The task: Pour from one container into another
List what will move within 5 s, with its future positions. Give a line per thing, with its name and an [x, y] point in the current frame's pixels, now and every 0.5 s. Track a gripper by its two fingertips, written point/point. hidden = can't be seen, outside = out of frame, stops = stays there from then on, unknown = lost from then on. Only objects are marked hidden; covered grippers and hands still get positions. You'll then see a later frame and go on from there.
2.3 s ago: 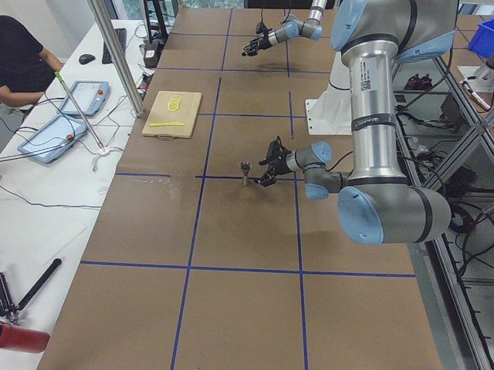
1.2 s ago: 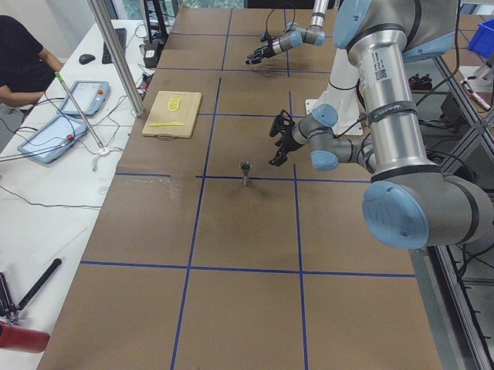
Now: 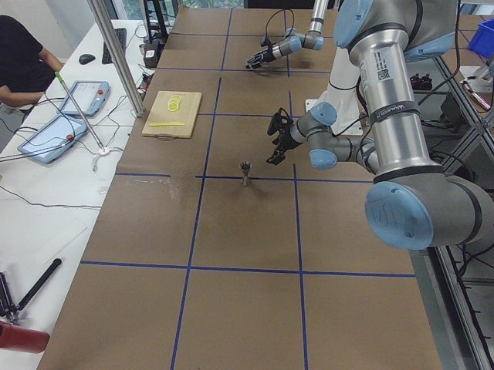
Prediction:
robot's left gripper: [268, 162]/[274, 145] [268, 161]/[274, 144] [268, 160]/[274, 143] [269, 158]/[274, 141] [269, 156]/[275, 139] [268, 154]/[274, 137] [260, 148]/[269, 130] [245, 150]/[256, 134] [209, 143]/[225, 131] [188, 166]/[206, 148] [179, 222]/[197, 199]
robot's right gripper: [246, 69]/[247, 65] [247, 70]/[249, 62] [247, 70]/[249, 62] [247, 68]/[249, 60] [254, 64]/[255, 57] [268, 63]/[268, 55] [278, 58]/[277, 51] [277, 50]/[277, 41] [264, 39]/[263, 28] [248, 21]/[246, 12] [243, 7]/[239, 0]

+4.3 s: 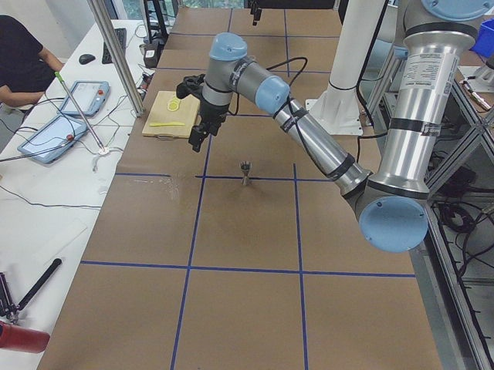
robot's left gripper: [195, 153]/[212, 138] [179, 201]/[197, 180] [192, 264]/[208, 238] [205, 278]/[217, 250] [204, 276]/[209, 247] [203, 281]/[207, 252] [200, 282]/[206, 254] [201, 284]/[208, 256] stops
robot's right gripper: [254, 27]/[252, 17] [242, 10]/[239, 3] [247, 4]/outside [247, 10]/[245, 3] [247, 10]/[246, 4] [247, 8]/[246, 3] [247, 8]/[246, 3] [246, 9]/[246, 3] stops

